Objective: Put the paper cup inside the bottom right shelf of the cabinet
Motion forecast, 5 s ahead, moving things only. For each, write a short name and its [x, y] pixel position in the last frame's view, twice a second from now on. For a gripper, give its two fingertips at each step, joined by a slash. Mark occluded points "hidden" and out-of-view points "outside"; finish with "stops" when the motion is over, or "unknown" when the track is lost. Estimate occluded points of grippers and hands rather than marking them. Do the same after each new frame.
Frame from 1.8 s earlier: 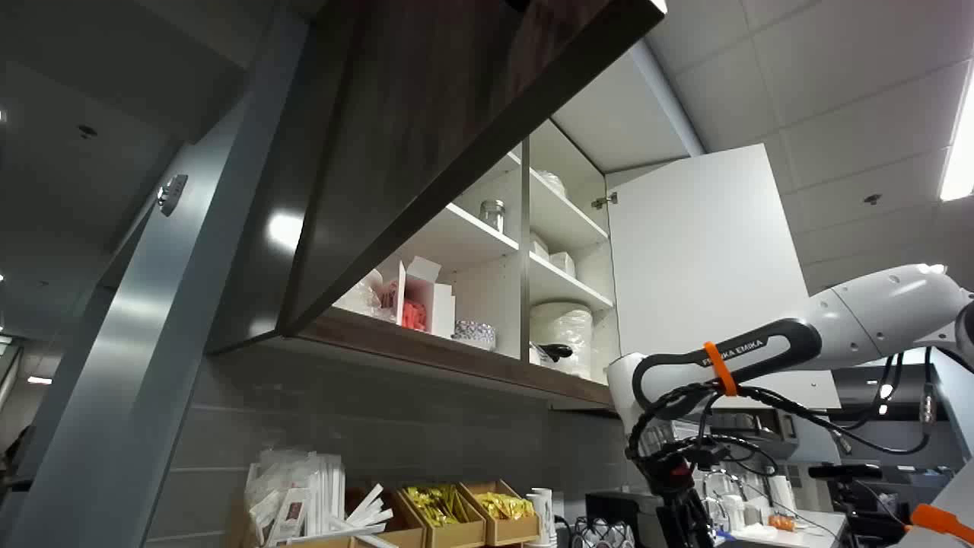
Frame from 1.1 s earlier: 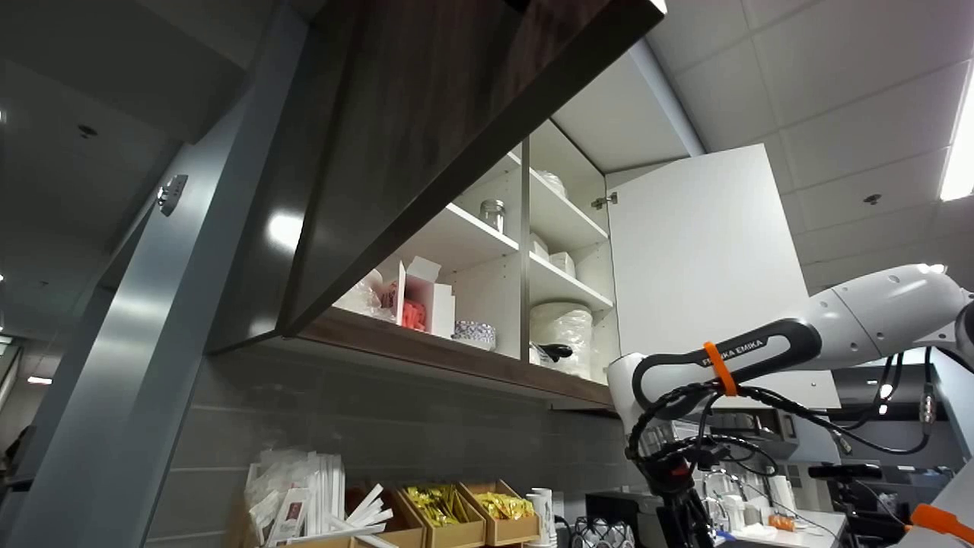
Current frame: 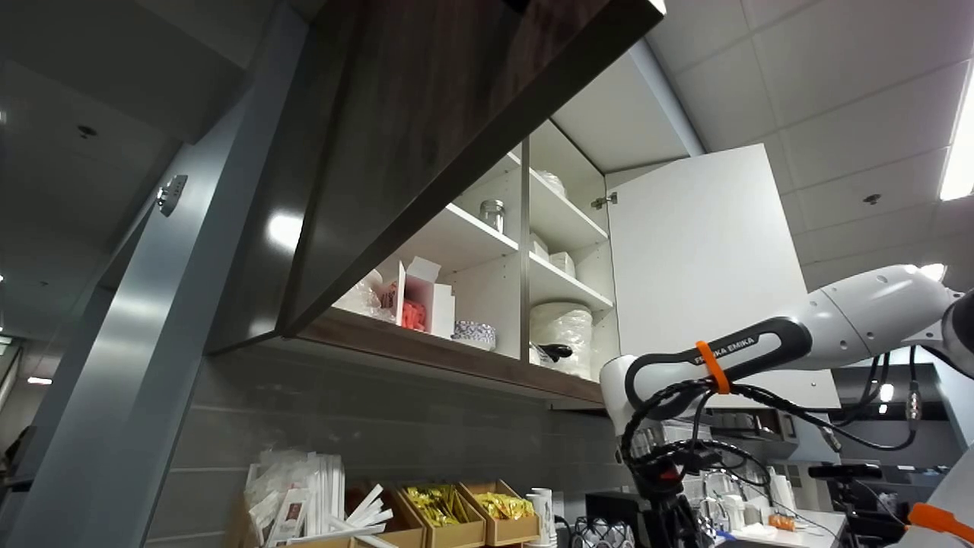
patterned paper cup: hidden hidden hidden hidden hidden hidden hidden hidden hidden [615, 533] [615, 496]
gripper: outside outside outside outside outside outside outside outside outside [631, 511]/[630, 511] [635, 480]/[633, 479]

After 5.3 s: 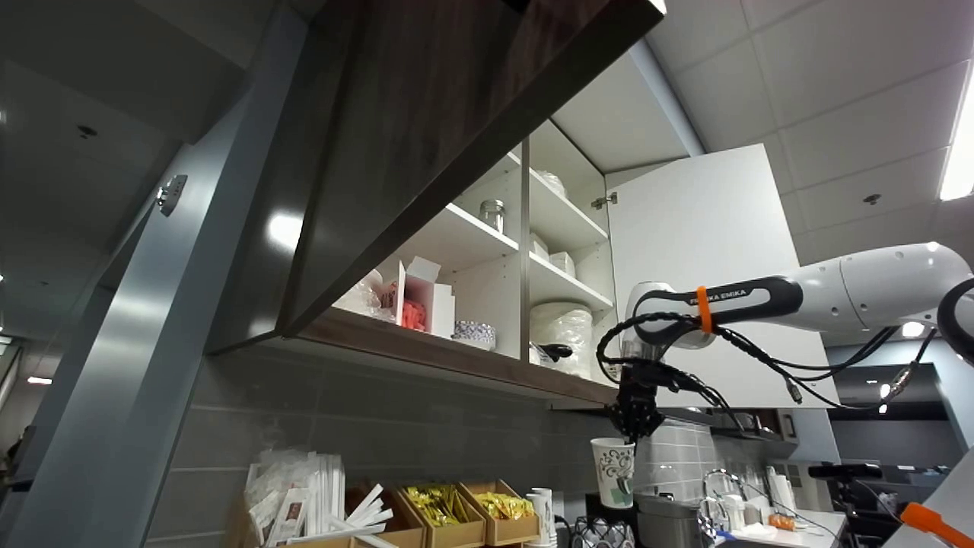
patterned paper cup: [615, 472] [607, 400] [595, 369] [584, 356] [572, 338] [559, 338] [550, 341] [544, 343] [541, 344] stops
gripper: [631, 455]/[630, 455] [628, 388]/[626, 388] [610, 358]/[609, 358] [606, 349]/[605, 348] [592, 335]/[591, 334] [575, 336]/[574, 336] [567, 339]/[566, 338] [564, 343]/[554, 337] [566, 342]/[542, 328] [552, 349]/[541, 342] [551, 346]/[549, 344]

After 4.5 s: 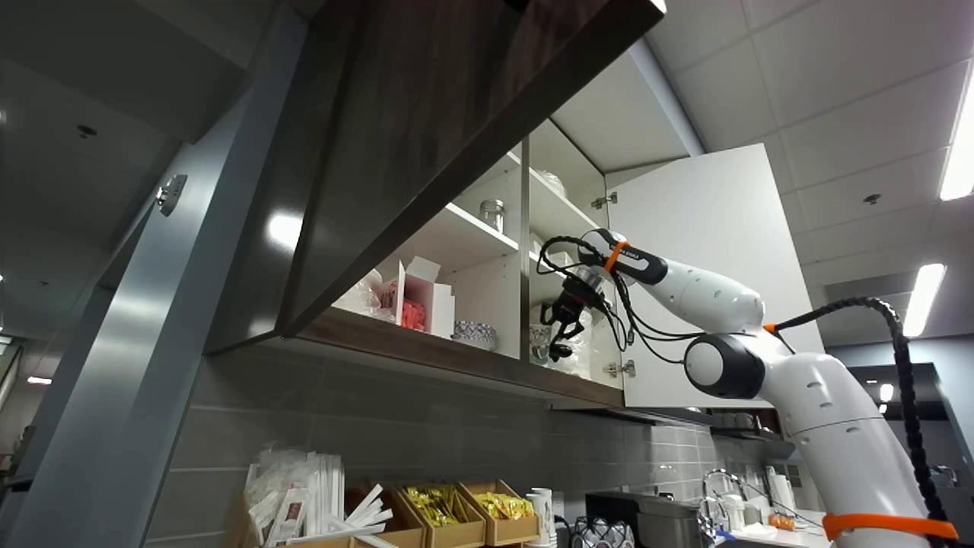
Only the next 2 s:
gripper: [552, 349]/[542, 343] [552, 346]/[548, 344] [556, 349]/[537, 337] [565, 336]/[539, 318] [599, 332]/[571, 316]

